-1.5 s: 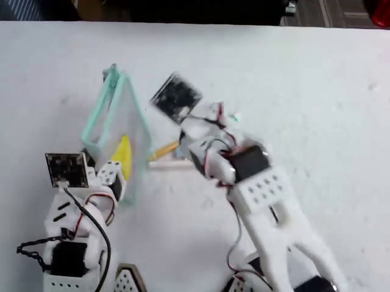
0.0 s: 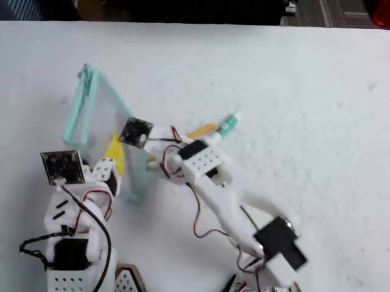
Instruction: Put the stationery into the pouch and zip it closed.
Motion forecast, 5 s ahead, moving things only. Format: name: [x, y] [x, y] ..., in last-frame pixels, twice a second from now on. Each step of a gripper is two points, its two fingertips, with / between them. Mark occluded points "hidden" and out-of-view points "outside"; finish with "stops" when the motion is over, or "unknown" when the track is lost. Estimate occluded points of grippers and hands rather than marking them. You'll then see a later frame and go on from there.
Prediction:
mesh pouch with teal zipper: [108, 132] [104, 132] [100, 132] [95, 133] [101, 133] [106, 134] [114, 135] [118, 138] stops
pale pink pen: [181, 164] [181, 164] [181, 164] [181, 164] hidden hidden hidden hidden [158, 87] [101, 95] [84, 92]
left gripper: [107, 131]/[116, 133] [100, 128]/[108, 129] [93, 126]/[101, 126] [86, 123]/[94, 123] [94, 125]/[102, 125] [102, 126]/[111, 127] [115, 129]/[124, 130] [128, 136]/[137, 138] [135, 141]/[144, 144] stops
right gripper: [173, 170]/[184, 152] [172, 170]/[181, 155] [171, 170]/[178, 157] [171, 170]/[175, 160] [176, 158]/[183, 150] [182, 147]/[190, 139] [196, 133]/[205, 127] [184, 98]/[196, 91] [146, 83]/[160, 73] [84, 90]/[99, 77] [77, 84]/[94, 72]

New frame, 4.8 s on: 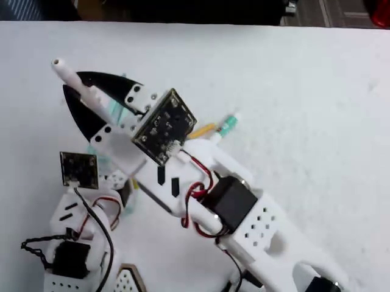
orange pen: [182, 142] [182, 142] [182, 142] [182, 142] [182, 142] [182, 142] [181, 142] [180, 143] [181, 144] [189, 126] [155, 107]
light blue lead case: hidden hidden hidden [192, 150] [192, 150] [192, 150] [191, 155] [191, 163] [191, 163] [191, 163] hidden
green and white glue stick: [224, 130] hidden hidden hidden hidden [224, 130] [224, 130] [224, 130] [225, 129] [256, 147] [264, 152]
left gripper: [135, 142]/[144, 145] [133, 141]/[142, 144] [130, 140]/[139, 143] [126, 138]/[134, 140] [118, 134]/[127, 136] [118, 134]/[127, 136] [118, 134]/[127, 136] [118, 134]/[127, 136] [118, 134]/[127, 136] [118, 134]/[127, 136] [122, 135]/[131, 137]
right gripper: [63, 85]/[77, 72] [98, 84]/[119, 73] [132, 83]/[161, 74] [164, 93]/[197, 83] [184, 133]/[205, 115] [193, 149]/[205, 126] [192, 153]/[200, 128] [190, 153]/[193, 131] [191, 146]/[192, 136] [199, 133]/[203, 125] [165, 118]/[171, 110]

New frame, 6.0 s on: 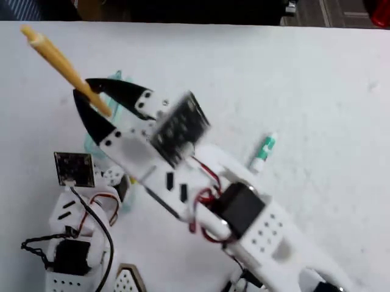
mesh pouch with teal zipper: [117, 139] [117, 139] [118, 140] [118, 140] [114, 138] [118, 135] [132, 129] [146, 124] [161, 116] [179, 114] [193, 127]
left gripper: [131, 137]/[140, 139] [132, 137]/[141, 139] [133, 136]/[142, 139] [132, 136]/[141, 138] [119, 134]/[127, 136] [117, 133]/[124, 135] [129, 133]/[137, 135] [142, 132]/[150, 135] [157, 126]/[164, 130] [176, 120]/[183, 125] [193, 130]/[199, 135]
right gripper: [74, 89]/[85, 80] [86, 96]/[104, 80] [99, 103]/[122, 81] [118, 116]/[144, 89] [160, 153]/[176, 128] [191, 170]/[200, 149] [204, 156]/[213, 140] [218, 142]/[226, 132] [231, 131]/[240, 126] [249, 120]/[261, 118] [266, 101]/[281, 101]

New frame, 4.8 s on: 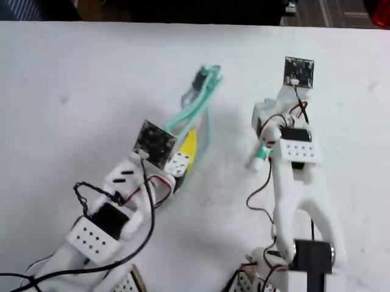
mesh pouch with teal zipper: [192, 122] [195, 134] [194, 135] [194, 135] [193, 135] [186, 150] [188, 155] stops
light blue lead case: [270, 109] [281, 91] [236, 74] [186, 89] [186, 92] [181, 97] [188, 108] [179, 117] hidden hidden hidden
left gripper: [188, 124]/[195, 129] [199, 139]/[206, 144] [199, 141]/[206, 146] [199, 141]/[206, 147] [199, 142]/[205, 147] [183, 155]/[191, 161] [185, 155]/[193, 162] [187, 151]/[195, 157] [189, 148]/[196, 153] [191, 146]/[198, 151] [192, 145]/[199, 150]
right gripper: [263, 110]/[276, 110] [271, 87]/[288, 87] [223, 66]/[242, 64] [172, 83]/[192, 78] [172, 86]/[192, 82] [169, 94]/[187, 89] [177, 104]/[195, 99] [171, 117]/[191, 108] [197, 126]/[227, 106] [235, 130]/[263, 127] [259, 135]/[283, 143]

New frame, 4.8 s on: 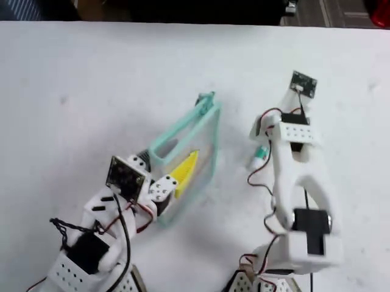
green and white glue stick: [264, 152] [264, 152] [265, 152] [260, 117] [255, 82] [230, 87] [174, 86] [176, 108] [188, 131] hidden hidden
left gripper: [192, 145]/[199, 150] [192, 145]/[199, 150] [192, 145]/[199, 150] [192, 145]/[199, 150] [192, 145]/[199, 150] [191, 146]/[197, 151] [190, 148]/[196, 153] [187, 153]/[194, 159] [187, 154]/[194, 160] [186, 149]/[193, 154] [182, 143]/[191, 148]
right gripper: [258, 133]/[285, 140] [261, 139]/[281, 148] [263, 141]/[275, 148] [253, 106]/[269, 109] [243, 71]/[263, 69] [214, 74]/[236, 65] [156, 75]/[175, 64] [160, 99]/[178, 88] [175, 124]/[197, 111] [183, 113]/[223, 91] [186, 99]/[224, 88]

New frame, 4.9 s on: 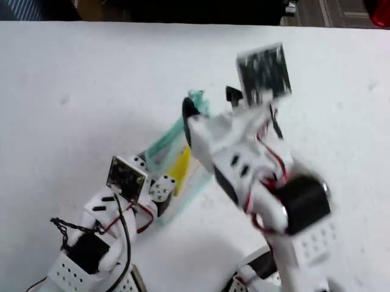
mesh pouch with teal zipper: [180, 155] [181, 151] [182, 148] [184, 148] [188, 152] [192, 157] [193, 160] [190, 161] [194, 163] [209, 169] [220, 174]
left gripper: [183, 142]/[190, 146] [179, 146]/[195, 154] [175, 150]/[201, 163] [169, 149]/[199, 163] [157, 142]/[185, 152] [146, 136]/[171, 141] [141, 134]/[166, 142] [146, 140]/[173, 164] [144, 147]/[172, 176] [143, 155]/[167, 179] [152, 154]/[176, 181]
right gripper: [186, 97]/[227, 86] [183, 105]/[212, 96] [180, 113]/[197, 107] [179, 123]/[188, 118] [181, 137]/[189, 130] [183, 150]/[191, 143] [184, 157]/[191, 148] [182, 152]/[189, 143] [188, 151]/[194, 142] [204, 159]/[208, 148] [213, 173]/[215, 161]

